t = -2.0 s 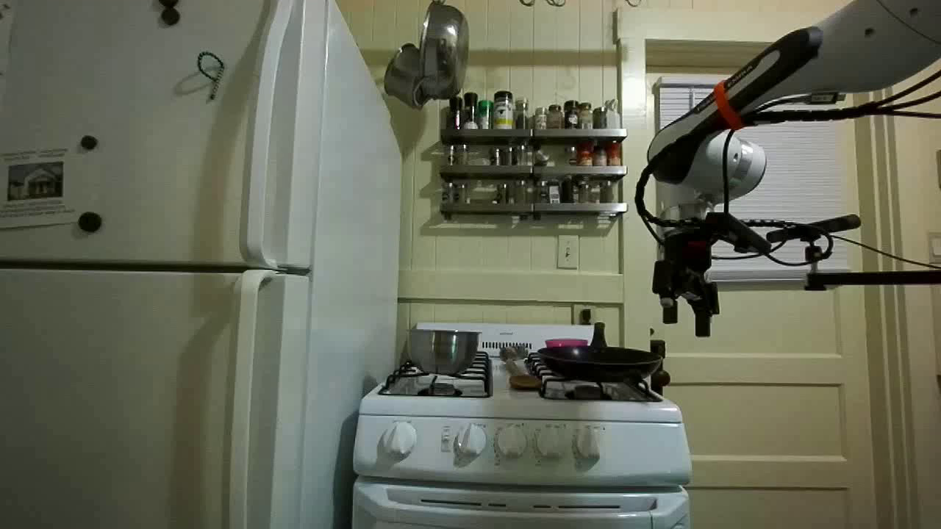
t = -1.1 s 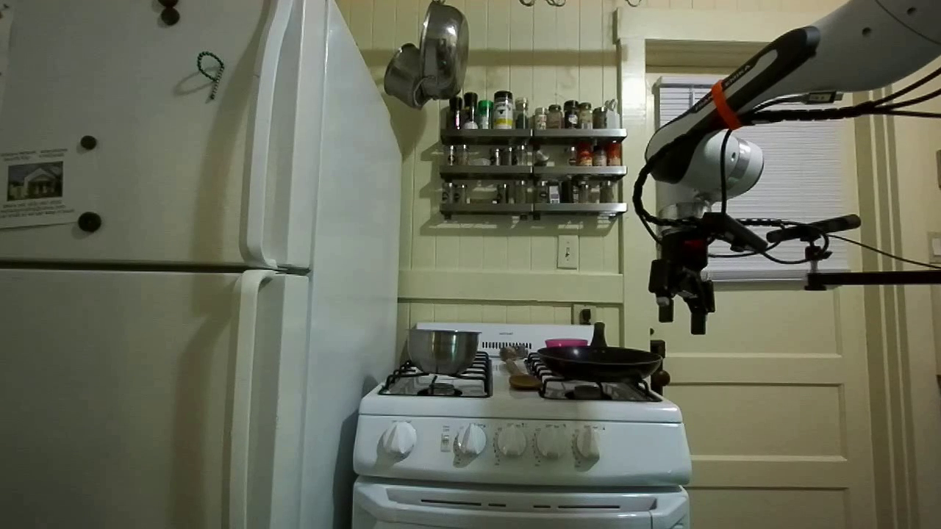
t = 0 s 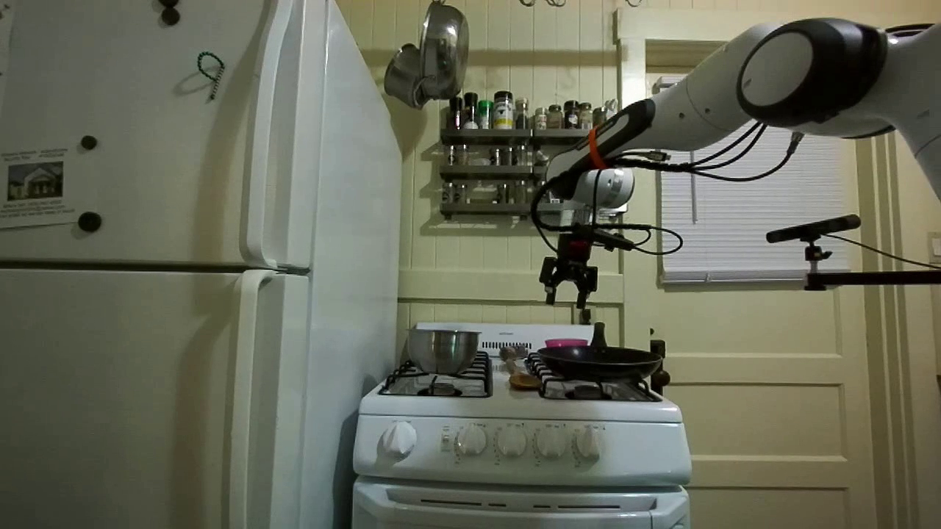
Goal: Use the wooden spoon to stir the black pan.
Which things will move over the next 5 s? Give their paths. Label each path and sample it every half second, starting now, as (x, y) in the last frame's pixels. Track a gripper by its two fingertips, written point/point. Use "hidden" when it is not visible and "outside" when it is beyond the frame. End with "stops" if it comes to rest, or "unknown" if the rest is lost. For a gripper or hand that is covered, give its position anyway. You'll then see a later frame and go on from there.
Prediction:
gripper: (581, 309)/(553, 306) (579, 310)/(551, 306) (559, 319)/(528, 315) (540, 339)/(509, 336) (540, 343)/(509, 340) (537, 349)/(507, 347) (543, 356)/(517, 357) (538, 363)/(515, 366) (531, 365)/(507, 369) (529, 367)/(505, 371) (528, 375)/(505, 379)

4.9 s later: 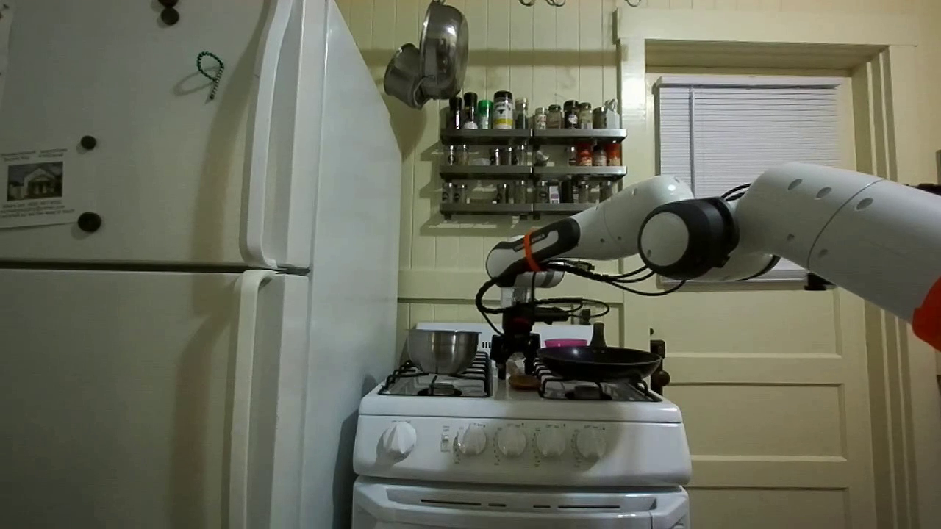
wooden spoon: (519, 376) (519, 376) (519, 373) (517, 361) (511, 355) (503, 350) (504, 328) (525, 304) (548, 295) (553, 298) (558, 303)
gripper: (528, 375)/(504, 379) (522, 375)/(511, 377) (519, 375)/(509, 376) (511, 356)/(504, 357) (508, 348)/(501, 348) (495, 342)/(488, 341) (502, 320)/(495, 318) (523, 297)/(516, 296) (550, 293)/(542, 292) (561, 299)/(554, 297) (566, 301)/(558, 300)

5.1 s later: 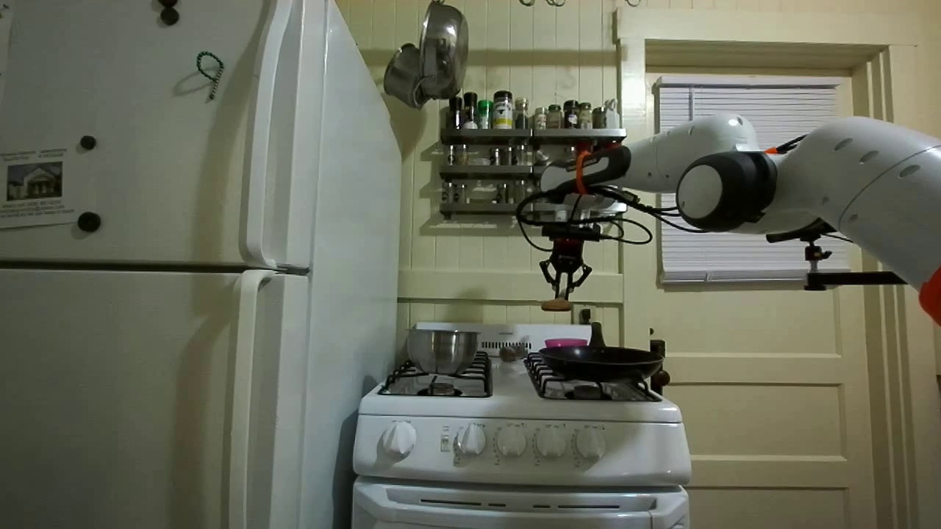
wooden spoon: (559, 304) (572, 306) (587, 322) (595, 345) (611, 351) (617, 352) (621, 353) stops
gripper: (567, 302)/(559, 302) (586, 302)/(578, 302) (601, 320)/(594, 319) (612, 339)/(605, 339) (622, 349)/(614, 348) (628, 353)/(619, 352) (631, 356)/(622, 355) (638, 351)/(610, 348) (636, 344)/(601, 340) (637, 352)/(605, 349) (636, 359)/(608, 355)

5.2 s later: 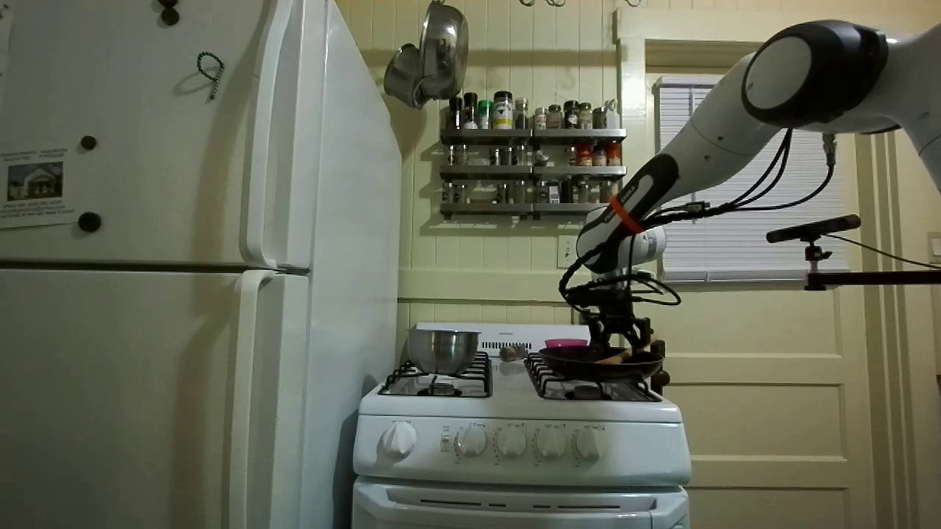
wooden spoon: (625, 354) (619, 340) (613, 326) (607, 313) (602, 307) (592, 311) (591, 328) (591, 337) (588, 339) stops
gripper: (637, 363)/(609, 359) (628, 365)/(619, 364) (625, 354)/(617, 353) (620, 301)/(611, 300) (612, 287)/(604, 286) (598, 291)/(589, 291) (596, 303)/(588, 303) (604, 311)/(596, 312) (586, 311)/(579, 311) (567, 313)/(559, 313) (571, 322)/(563, 323)

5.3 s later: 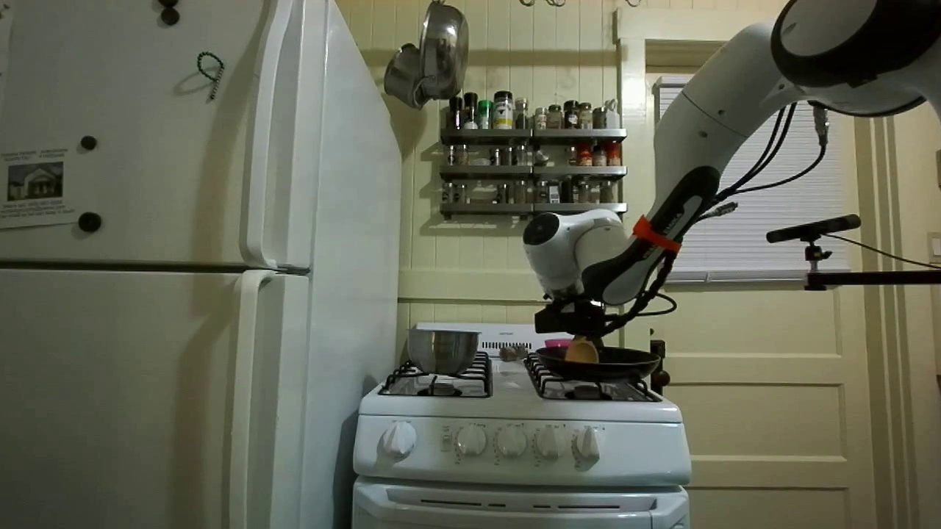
wooden spoon: (581, 342) (630, 342) (650, 341) (640, 343) (613, 344) (586, 342) (573, 342) (574, 345) (606, 348) (639, 343) (648, 336)
gripper: (587, 327)/(578, 327) (638, 322)/(629, 324) (662, 317)/(653, 318) (650, 318)/(642, 319) (621, 315)/(614, 316) (593, 316)/(585, 317) (579, 321)/(571, 322) (581, 326)/(573, 328) (609, 331)/(601, 333) (649, 317)/(640, 319) (665, 313)/(657, 314)

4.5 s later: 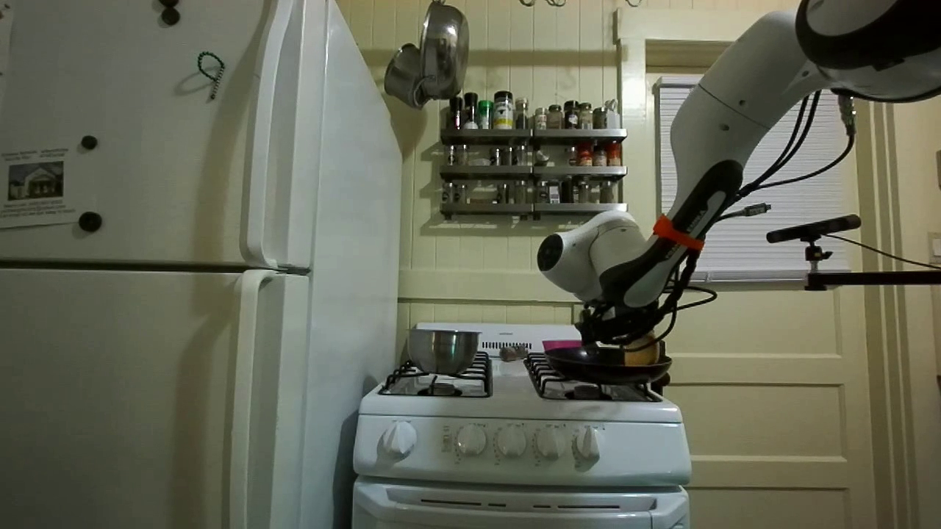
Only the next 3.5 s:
wooden spoon: (641, 342) (648, 337) (636, 342) (610, 341) (595, 347) (591, 348) stops
gripper: (651, 316)/(642, 318) (665, 314)/(657, 315) (655, 329)/(647, 329) (629, 335)/(622, 335) (611, 345)/(604, 344) (609, 348)/(602, 347) (605, 351)/(596, 350) (606, 351)/(579, 349)

